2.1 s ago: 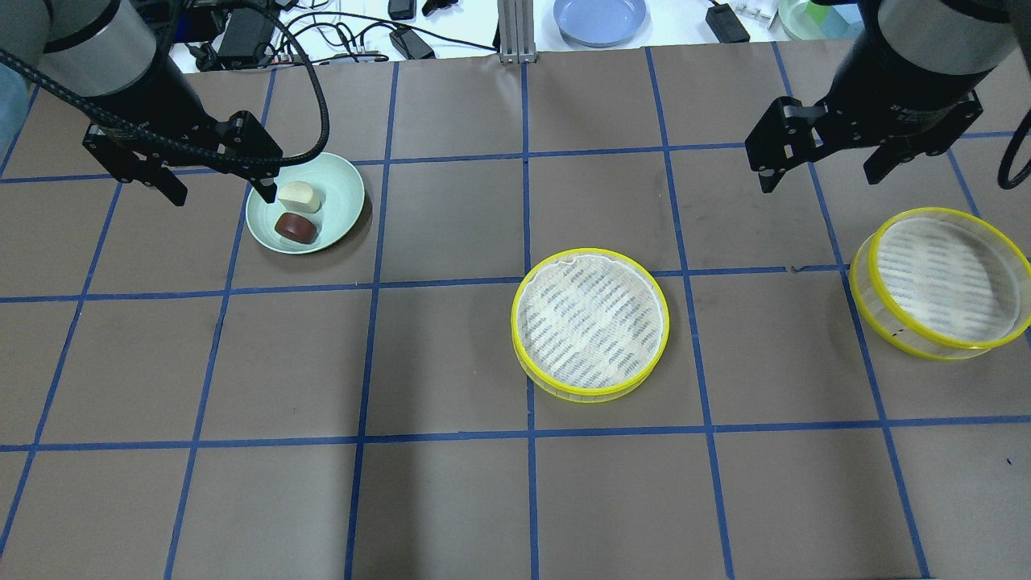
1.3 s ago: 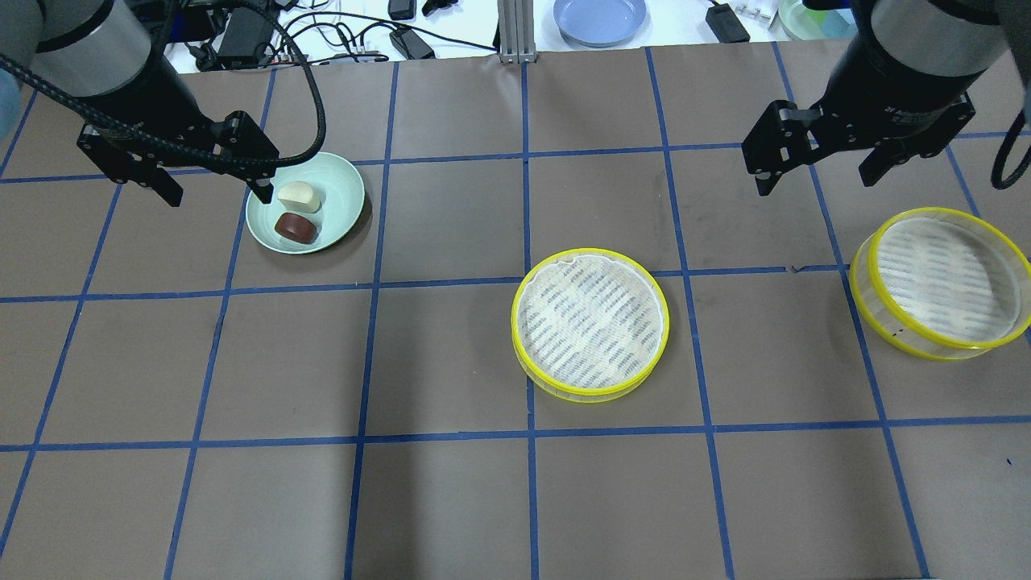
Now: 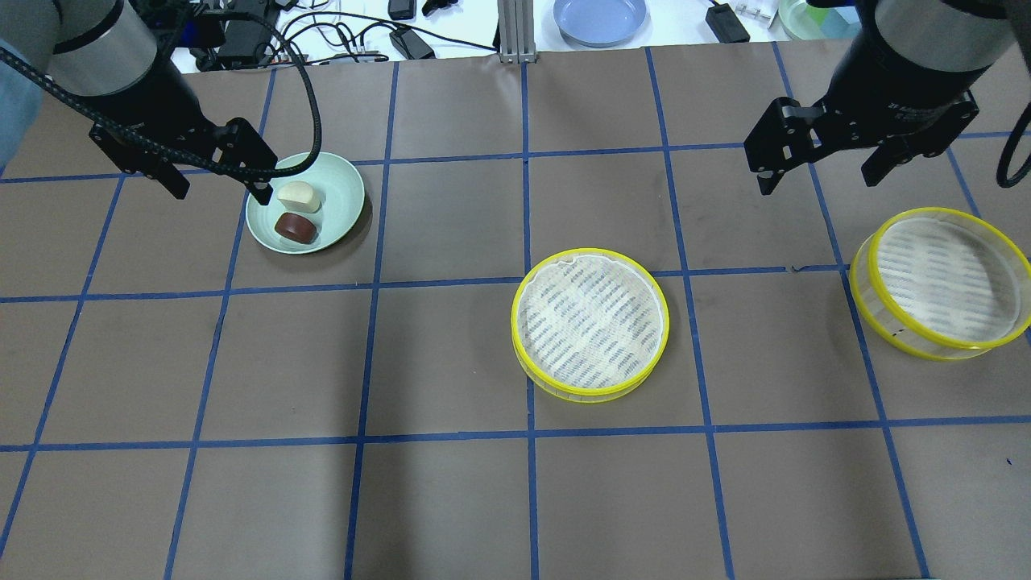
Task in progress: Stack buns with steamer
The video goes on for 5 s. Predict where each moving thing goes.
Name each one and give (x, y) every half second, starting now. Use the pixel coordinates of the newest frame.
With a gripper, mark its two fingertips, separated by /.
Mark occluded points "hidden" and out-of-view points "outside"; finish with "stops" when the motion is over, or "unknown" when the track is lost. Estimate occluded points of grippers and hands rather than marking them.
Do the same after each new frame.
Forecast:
white bun: (300, 197) (300, 197) (300, 197) (300, 197) (300, 197) (300, 197) (300, 197) (317, 200) (383, 211) (450, 223) (515, 247)
robot's left gripper: (189, 194)/(266, 199) (189, 188)/(264, 192) (191, 172)/(263, 175) (209, 154)/(271, 160) (240, 155)/(295, 160) (269, 175)/(318, 178) (276, 185)/(322, 188) (296, 191)/(307, 191) (307, 168)/(314, 168) (389, 167)/(395, 166) (523, 242)/(530, 241)
robot's right gripper: (765, 186)/(860, 179) (761, 187)/(853, 181) (756, 175)/(847, 169) (760, 174)/(851, 168) (760, 174)/(851, 168) (769, 173)/(859, 167) (882, 177)/(972, 175) (972, 190)/outside (999, 216)/outside (992, 247)/outside (992, 260)/(1014, 258)

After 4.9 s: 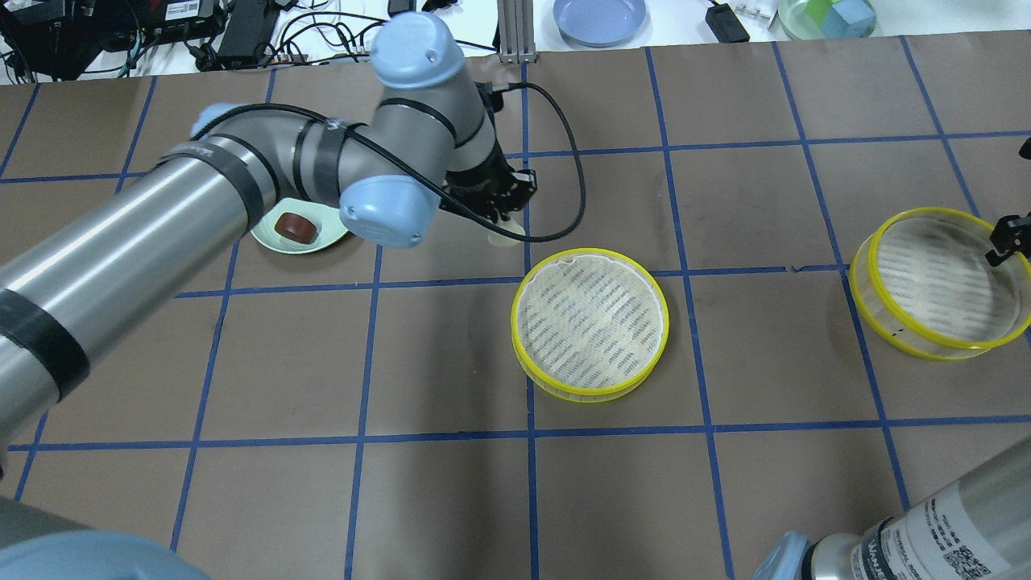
white bun: (504, 232) (558, 305) (559, 316) (560, 324) hidden hidden hidden hidden hidden hidden hidden
brown bun: (295, 227) hidden hidden (295, 227) (295, 227) (295, 227) (295, 227) (295, 227) (294, 227) (288, 218) (302, 197)
yellow-rimmed steamer basket: (942, 284) (937, 262) (941, 244) (892, 222) (816, 229) (723, 253) (630, 276) (604, 294) (594, 308) stops
robot's left gripper: (502, 224)/(508, 222) (556, 299)/(562, 298) (547, 306)/(560, 304) (517, 291)/(575, 279) (429, 227)/(489, 216) (320, 209)/(376, 208) (286, 207)/(336, 221) (273, 201)/(315, 225) (275, 205)/(311, 227) (282, 212)/(291, 218) (288, 181)/(295, 184)
robot's right gripper: (991, 259)/(1016, 257) (1008, 257)/(1014, 257) (1019, 231)/(1025, 231) (980, 211)/(987, 210) (908, 200)/(915, 200) (778, 212)/(784, 213) (705, 276)/(712, 277) (678, 303)/(685, 304) (673, 308)/(679, 308) (671, 310)/(677, 310) (659, 298)/(689, 298)

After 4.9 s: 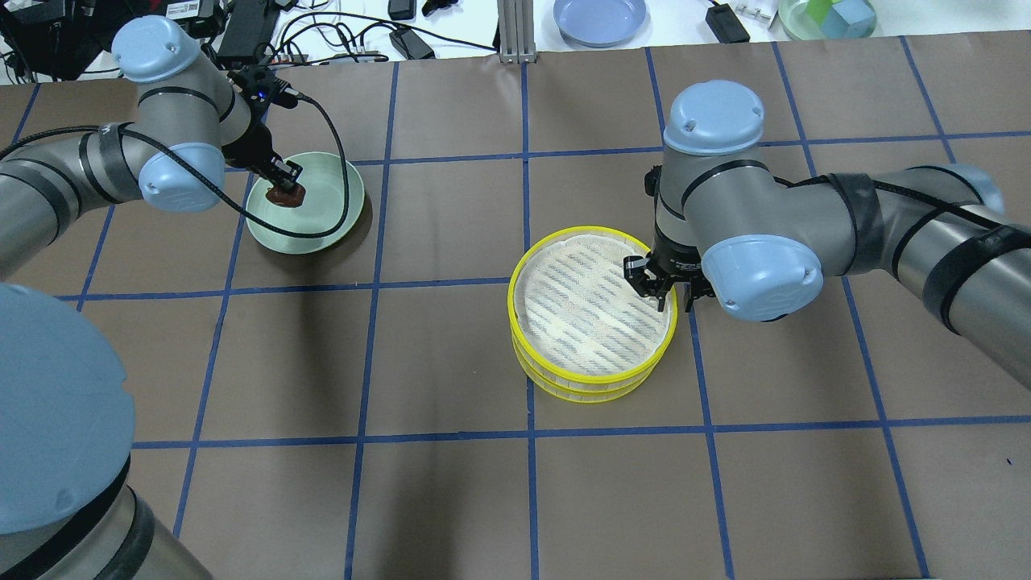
brown bun: (285, 193) (378, 213) (471, 233) (528, 256) (544, 283) (556, 304) stops
robot's left gripper: (285, 185)/(291, 188) (326, 174)/(331, 175) (441, 195)/(447, 194) (542, 262)/(547, 261) (540, 287)/(560, 282) (502, 273)/(568, 257) (433, 217)/(504, 203) (272, 162)/(349, 161) (186, 158)/(270, 159) (179, 174)/(264, 175) (177, 179)/(263, 181)
robot's right gripper: (666, 304)/(681, 304) (656, 225)/(728, 229) (699, 135)/(790, 144) (701, 139)/(795, 148) (701, 147)/(795, 154) (699, 160)/(792, 158) stops

